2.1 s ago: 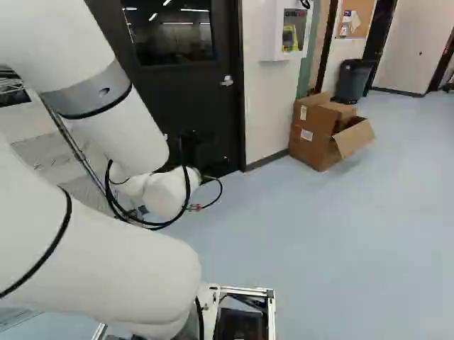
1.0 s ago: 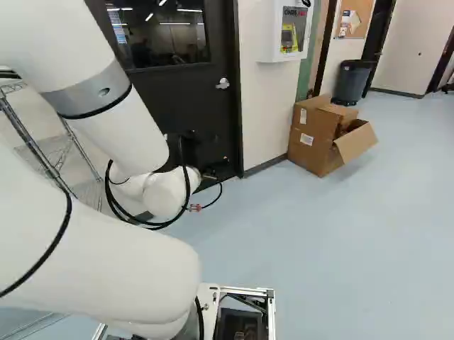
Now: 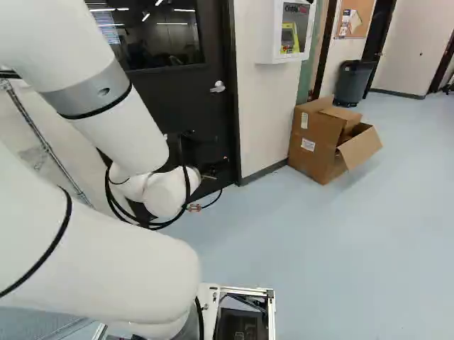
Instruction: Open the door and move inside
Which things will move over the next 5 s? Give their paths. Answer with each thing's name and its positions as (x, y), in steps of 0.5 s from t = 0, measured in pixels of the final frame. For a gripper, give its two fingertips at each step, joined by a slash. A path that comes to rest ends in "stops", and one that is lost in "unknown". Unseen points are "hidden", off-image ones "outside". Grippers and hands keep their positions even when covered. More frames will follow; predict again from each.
black door with window: (159, 96) (150, 98) (139, 101) (131, 103) (128, 104) (142, 104) (155, 103) (156, 104) (155, 104) stops
robot gripper: (226, 161)/(229, 164) (226, 161)/(229, 164) (226, 161)/(229, 164) (226, 161)/(229, 164) (226, 161)/(229, 164) (226, 161)/(229, 164) (226, 161)/(229, 164) (225, 158)/(229, 161) (225, 153)/(228, 157) (224, 149)/(228, 152) (223, 139)/(226, 142)

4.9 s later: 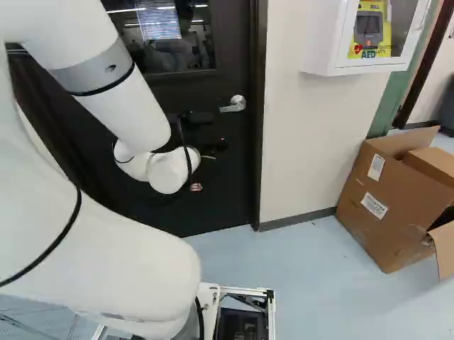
robot gripper: (223, 141)/(226, 144) (222, 130)/(226, 133) (222, 119)/(226, 123) (223, 108)/(227, 112) (224, 100)/(228, 103) (222, 96)/(226, 100) (223, 99)/(226, 103) (223, 107)/(227, 110) (225, 115)/(228, 118) (225, 122)/(229, 125) (226, 126)/(230, 129)

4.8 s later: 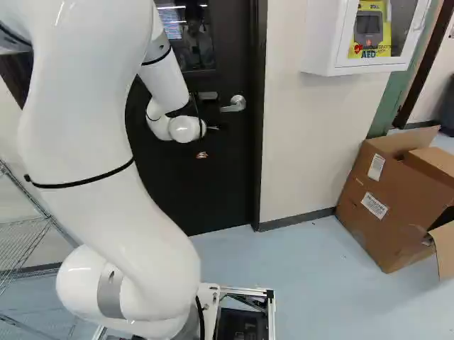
robot gripper: (226, 125)/(229, 127) (227, 127)/(231, 130) (228, 124)/(231, 127) (227, 116)/(231, 119) (227, 108)/(231, 111) (229, 98)/(232, 101) (230, 94)/(234, 97) (232, 102)/(235, 105) (232, 109)/(236, 111) (232, 116)/(236, 119) (233, 122)/(236, 125)

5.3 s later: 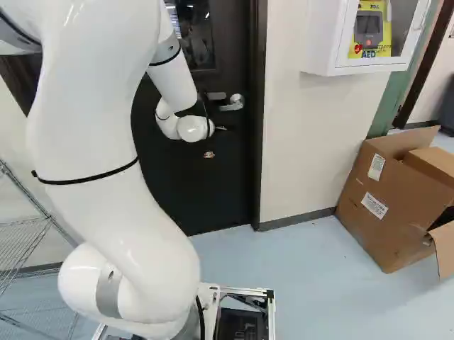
black door with window: (152, 104) (152, 104) (151, 103) (149, 102) (148, 101) (147, 101) (146, 101) (144, 100) (142, 100) stops
robot gripper: (233, 126)/(236, 129) (233, 125)/(237, 128) (231, 122)/(234, 125) (227, 119)/(231, 122) (224, 118)/(228, 121) (214, 118)/(218, 121) (208, 117)/(212, 119) (205, 116)/(208, 118) (204, 115)/(207, 117) (205, 116)/(209, 118) (208, 118)/(212, 121)

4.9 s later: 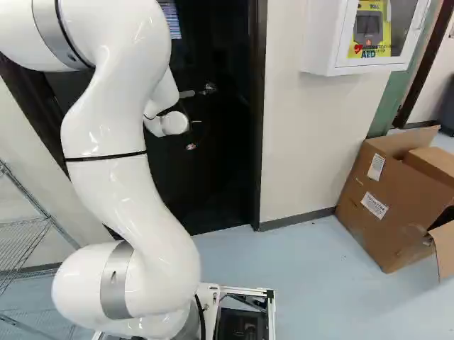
black door with window: (139, 99) (139, 99) (139, 99) (139, 99) (139, 99) (139, 99) (139, 99) (139, 99) (138, 100) (142, 101) (155, 102)
robot gripper: (208, 118)/(211, 120) (211, 120)/(214, 123) (216, 124)/(219, 127) (217, 127)/(221, 130) (219, 130)/(222, 133) stops

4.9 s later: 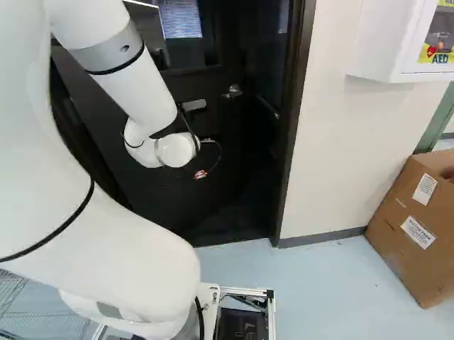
black door with window: (155, 102) (155, 103) (156, 104) (157, 105) (157, 106) (157, 107) (157, 107) (157, 107) (151, 106) (143, 104) (138, 103)
robot gripper: (220, 132)/(223, 135) (220, 132)/(223, 135) (220, 132)/(223, 135) (220, 132)/(223, 135) (220, 132)/(223, 135) (220, 131)/(223, 133) (217, 127)/(221, 130) (212, 124)/(216, 127) (206, 122)/(210, 125) (201, 120)/(204, 123) (196, 120)/(200, 123)

